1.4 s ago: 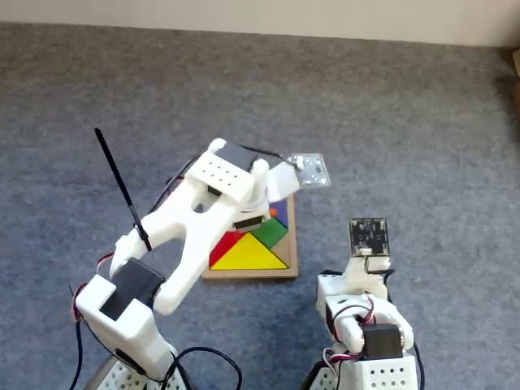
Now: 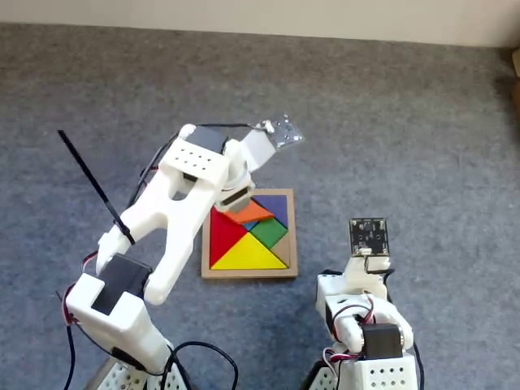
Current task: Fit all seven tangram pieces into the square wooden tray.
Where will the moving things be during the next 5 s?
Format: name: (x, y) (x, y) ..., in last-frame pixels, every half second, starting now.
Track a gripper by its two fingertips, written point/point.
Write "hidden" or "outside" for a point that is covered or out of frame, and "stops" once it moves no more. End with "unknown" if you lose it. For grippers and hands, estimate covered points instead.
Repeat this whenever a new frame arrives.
left gripper: (234, 207)/(230, 202) (237, 208)/(233, 203) (230, 206)/(226, 202) (232, 202)/(227, 198) (223, 206)/(219, 202) (203, 218)/(197, 214) (182, 244)/(176, 240) (170, 264)/(164, 260) (166, 275)/(159, 272) (166, 282)/(159, 278) (166, 287)/(159, 284)
right gripper: (361, 279)/(353, 279) (361, 279)/(353, 279) (361, 279)/(353, 279) (361, 279)/(353, 279) (361, 279)/(353, 279) (361, 279)/(353, 279) (361, 279)/(353, 279) (361, 279)/(353, 279) (357, 280)/(350, 280) (351, 281)/(344, 282) (346, 282)/(339, 284)

